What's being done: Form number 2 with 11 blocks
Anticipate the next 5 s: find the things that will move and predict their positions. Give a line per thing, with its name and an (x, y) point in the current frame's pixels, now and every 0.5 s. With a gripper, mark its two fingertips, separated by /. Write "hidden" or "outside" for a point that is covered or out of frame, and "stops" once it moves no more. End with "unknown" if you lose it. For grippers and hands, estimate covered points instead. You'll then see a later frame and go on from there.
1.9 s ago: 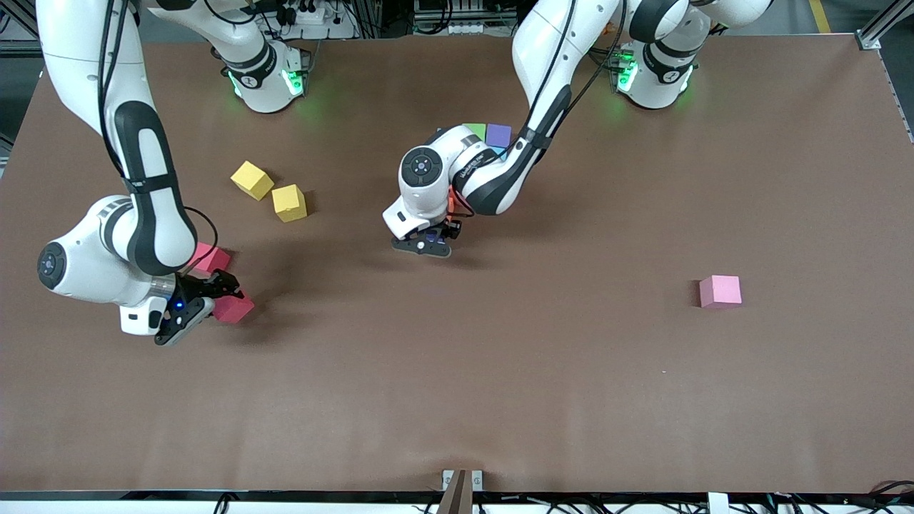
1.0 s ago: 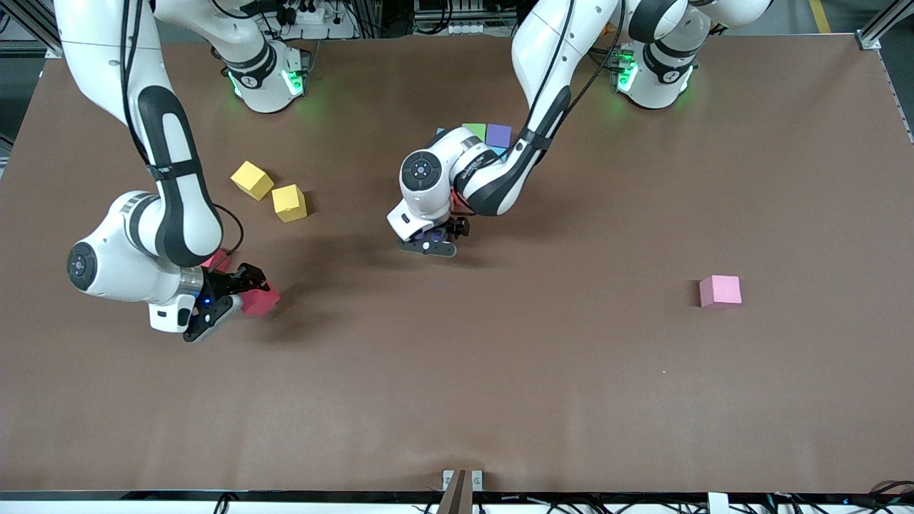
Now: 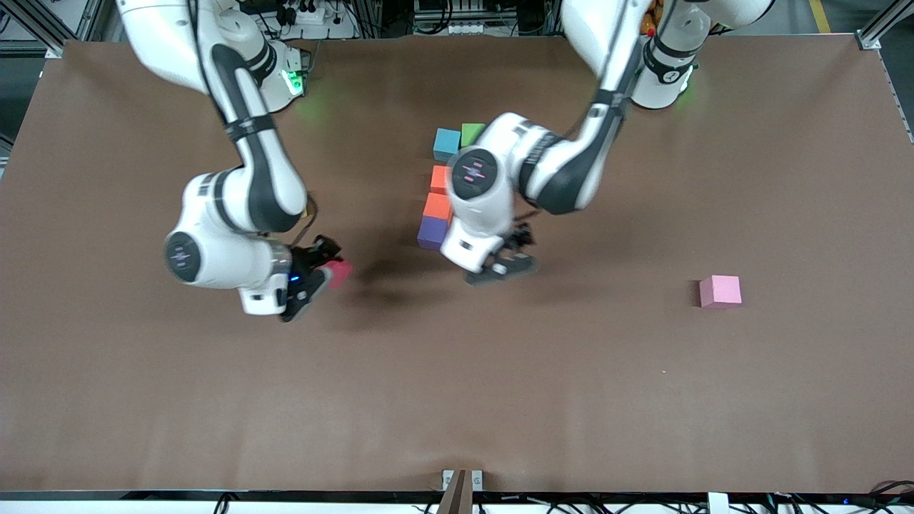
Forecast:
red block: (334, 273) (410, 248) hidden hidden (458, 241) stops
robot's left gripper: (476, 260)/(516, 250) (585, 302)/(628, 287) (684, 308)/(730, 301) (690, 289)/(732, 286) (706, 287)/(747, 286) (702, 287)/(743, 287) (707, 289)/(749, 292) (712, 291)/(754, 294) (712, 292)/(743, 293) (711, 295)/(733, 295) (696, 293)/(717, 289)
robot's right gripper: (324, 278)/(341, 258) (401, 260)/(414, 237) (452, 251)/(460, 226) (466, 249)/(470, 225) (458, 252)/(460, 230) (457, 251)/(459, 229) (457, 251)/(459, 229) (456, 251)/(460, 229) (455, 250)/(460, 228) (450, 252)/(457, 219) (451, 249)/(457, 215)

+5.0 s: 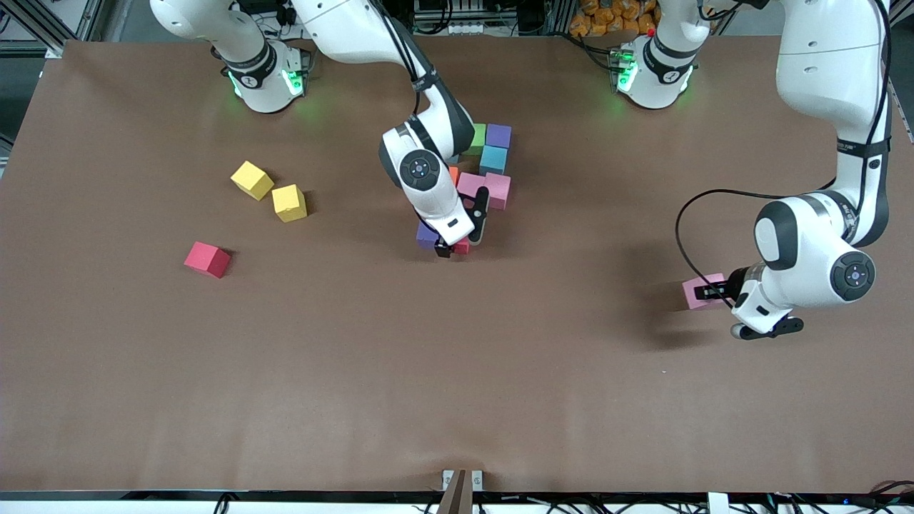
pink block: (706, 291) (676, 278) (608, 273) (542, 268) (508, 260) (497, 259) (490, 252) (483, 246) stops
robot's left gripper: (698, 293)/(719, 290) (671, 282)/(690, 272) (609, 272)/(621, 252) (539, 280)/(545, 258) (508, 269)/(512, 248) (496, 269)/(499, 248) (482, 258)/(485, 237) (481, 256)/(484, 235) (482, 252)/(485, 231) stops
robot's right gripper: (450, 249)/(457, 216) (454, 240)/(460, 204) (420, 259)/(431, 222) (295, 301)/(322, 265) (184, 304)/(221, 279) (113, 265)/(158, 248) (103, 202)/(154, 191) (113, 196)/(165, 189) (102, 205)/(156, 199) (50, 201)/(107, 199) (52, 203)/(108, 201)

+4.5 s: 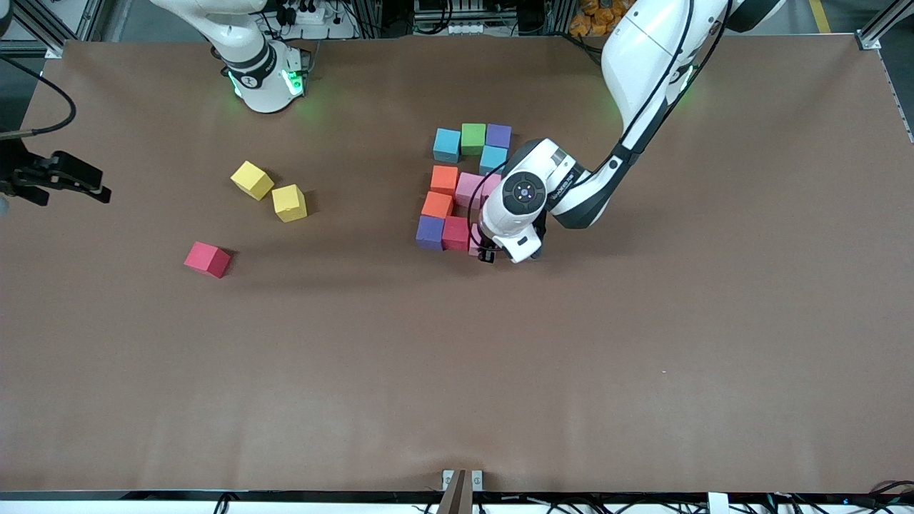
robot's left gripper: (482, 250)/(484, 230) (480, 248)/(483, 228) (480, 255)/(485, 219) (481, 248)/(487, 212) (490, 245)/(501, 209) (522, 258)/(543, 223) (573, 267)/(609, 243) (633, 260)/(677, 241) (687, 250)/(735, 231) (737, 235)/(792, 223) (760, 201)/(819, 192)

